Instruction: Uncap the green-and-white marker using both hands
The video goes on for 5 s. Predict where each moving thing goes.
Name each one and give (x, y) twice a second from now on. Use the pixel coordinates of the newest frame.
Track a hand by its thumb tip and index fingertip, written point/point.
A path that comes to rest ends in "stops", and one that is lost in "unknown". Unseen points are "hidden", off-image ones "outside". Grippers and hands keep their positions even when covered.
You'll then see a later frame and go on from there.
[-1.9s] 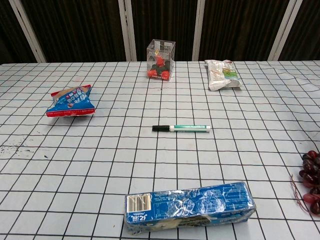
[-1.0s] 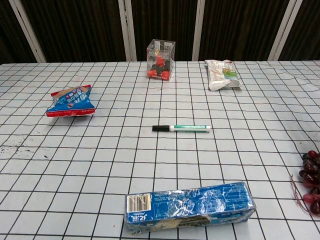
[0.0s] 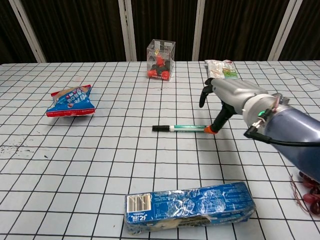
green-and-white marker: (186, 128) (186, 128) (186, 128) (187, 128) (187, 128) (185, 128) (182, 125) (182, 118) (173, 106) (126, 100) (95, 99)
black marker cap: (161, 128) (161, 128) (161, 128) (161, 128) (161, 128) (160, 127) (155, 126) (154, 119) (141, 107) (92, 103) (61, 103)
left robot hand: outside outside outside outside outside outside outside outside outside (11, 97)/(30, 49) (19, 111)/(37, 70)
right robot hand: (205, 130)/(201, 106) (198, 133)/(197, 116) (195, 133)/(196, 121) (198, 132)/(199, 122) (199, 133)/(200, 124) (197, 133)/(199, 124) (194, 130)/(196, 121) (195, 122)/(197, 113) (188, 111)/(191, 100) (145, 105)/(149, 93) (113, 104)/(119, 92)

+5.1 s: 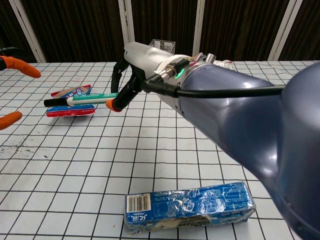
green-and-white marker: (90, 100) (101, 92) (94, 94) (95, 93) (99, 92) (102, 94) (102, 94) (101, 95) (98, 95) (111, 89) (147, 109)
black marker cap: (55, 103) (66, 94) (61, 97) (62, 97) (66, 95) (69, 98) (69, 99) (67, 100) (66, 97) (58, 97) (37, 105)
left robot hand: (21, 115)/(39, 76) (14, 117)/(30, 83) (34, 112)/(45, 85) (46, 108)/(55, 85) (61, 106)/(67, 89) (63, 105)/(69, 88) (63, 107)/(69, 92) (63, 106)/(67, 93) (62, 103)/(66, 91) (53, 103)/(57, 91) (31, 110)/(35, 99)
right robot hand: (107, 104)/(114, 92) (118, 97)/(125, 87) (113, 98)/(119, 88) (114, 97)/(121, 86) (118, 95)/(125, 85) (121, 96)/(128, 86) (121, 97)/(127, 86) (119, 98)/(126, 88) (118, 99)/(125, 89) (127, 92)/(134, 82) (160, 112)/(166, 103)

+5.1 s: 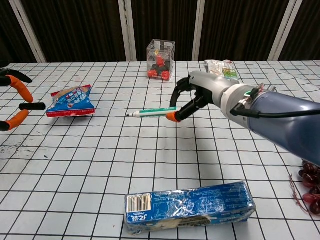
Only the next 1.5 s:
green-and-white marker: (154, 113) (155, 132) (154, 145) (154, 145)
black marker cap: (33, 106) (29, 134) (26, 136) (26, 136)
left robot hand: (26, 112)/(31, 101) (36, 122)/(41, 69) outside outside
right robot hand: (167, 116)/(173, 107) (169, 133)/(172, 124) (205, 119)/(213, 85) (294, 93)/(302, 45)

